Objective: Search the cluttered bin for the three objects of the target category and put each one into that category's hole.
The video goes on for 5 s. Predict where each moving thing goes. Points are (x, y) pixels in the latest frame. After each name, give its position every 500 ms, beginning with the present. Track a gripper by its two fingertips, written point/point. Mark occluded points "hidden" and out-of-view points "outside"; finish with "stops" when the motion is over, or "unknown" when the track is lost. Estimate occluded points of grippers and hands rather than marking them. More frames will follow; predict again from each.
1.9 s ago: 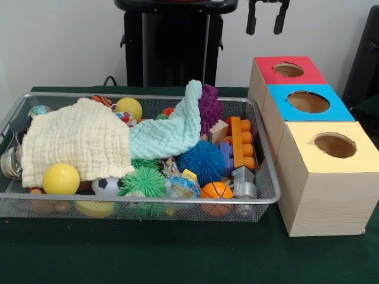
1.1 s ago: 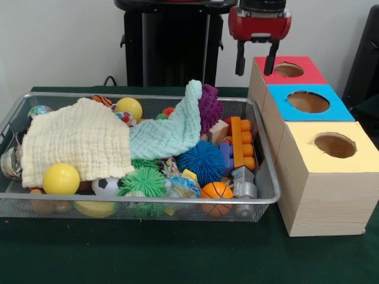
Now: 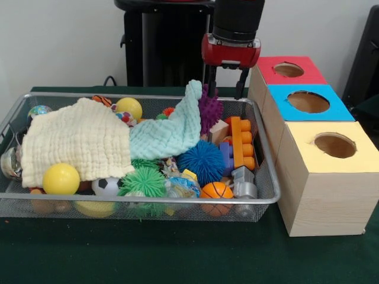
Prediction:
gripper: (233, 99)/(213, 98) (225, 103)/(205, 101) (208, 99)/(188, 96) (182, 105)/(161, 101) (162, 112)/(140, 107) (157, 114)/(135, 108) (146, 108)/(125, 102) (150, 95)/(131, 90) (143, 92)/(125, 87) (132, 89)/(115, 84) (129, 90)/(113, 86)

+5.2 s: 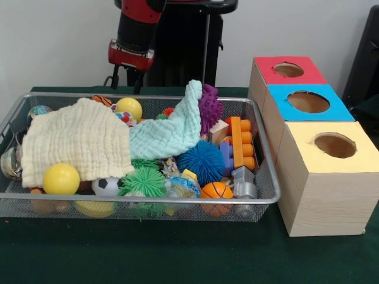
gripper: (131, 94)/(115, 90) (132, 95)/(115, 92) (129, 95)/(112, 91) (118, 99)/(101, 95) (108, 107)/(91, 103) (104, 114)/(87, 110) (109, 113)/(92, 109) (114, 109)/(97, 106) (117, 106)/(99, 103) (118, 98)/(100, 95) (120, 96)/(102, 94)

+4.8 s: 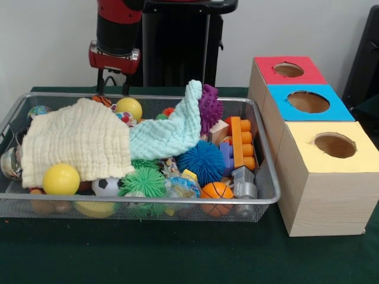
gripper: (119, 97)/(101, 94) (121, 95)/(103, 93) (125, 96)/(106, 94) (121, 108)/(100, 105) (114, 113)/(93, 111) (110, 109)/(90, 106) (94, 103)/(74, 99) (96, 109)/(77, 105) (103, 115)/(84, 111) (101, 113)/(82, 109) (104, 116)/(85, 113)

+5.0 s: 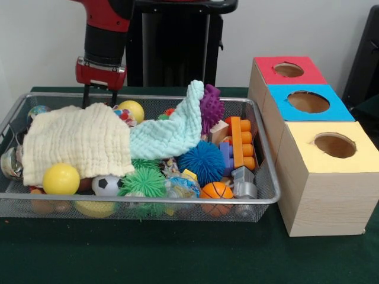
orange striped plush tiger: (105, 108) hidden hidden hidden (139, 102) (155, 90) (162, 87) (168, 89) (182, 94) (196, 106) (206, 126)
cream muslin cloth: (78, 143) (79, 142) (81, 140) (84, 138) (89, 135) (97, 130) (100, 129) (100, 130) (108, 132) (117, 135) (127, 138)
multicoloured dotted cloth: (120, 123) (122, 122) (124, 122) (129, 124) (135, 122) (143, 117) (148, 114) (151, 117) (161, 125) (172, 138) (180, 153)
yellow ball: (131, 114) (135, 114) (139, 116) (144, 117) (149, 119) (152, 122) (150, 122) (147, 121) hidden hidden (147, 121)
gripper: (105, 117)/(86, 114) (112, 119)/(94, 117) (116, 119)/(103, 118) (120, 119)/(119, 119) (134, 106)/(134, 106) (152, 91)/(151, 91) (155, 89)/(155, 89) (159, 89)/(158, 89) (173, 92)/(172, 92) (189, 108)/(189, 108) (201, 128)/(200, 128)

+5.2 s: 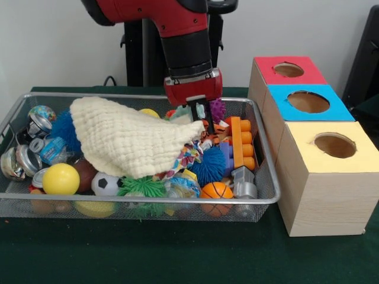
gripper: (205, 136)/(203, 137) (212, 139)/(191, 143) (220, 122)/(199, 125) (243, 106)/(222, 109) (239, 102)/(220, 101) (233, 79)/(214, 73) (214, 75)/(197, 69) (210, 82)/(193, 75) (232, 83)/(214, 77) (245, 88)/(226, 81) (248, 102)/(228, 96)

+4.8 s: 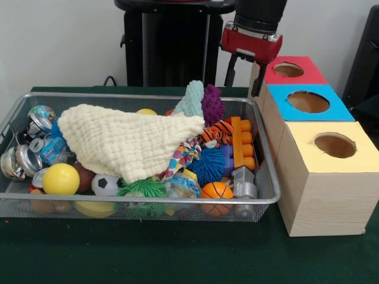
orange striped plush tiger: (216, 134) (216, 134) (216, 134) (216, 134) (216, 135) (217, 137) (217, 139) (217, 140) (226, 132) (236, 112) (244, 90)
gripper: (248, 93)/(228, 87) (239, 108)/(219, 101) (218, 117)/(199, 109) (217, 126)/(197, 118) (225, 132)/(206, 125) (227, 138)/(208, 132) (226, 147)/(207, 140) (214, 145)/(214, 145) (220, 137)/(220, 137) (243, 108)/(243, 108) (241, 92)/(241, 92)

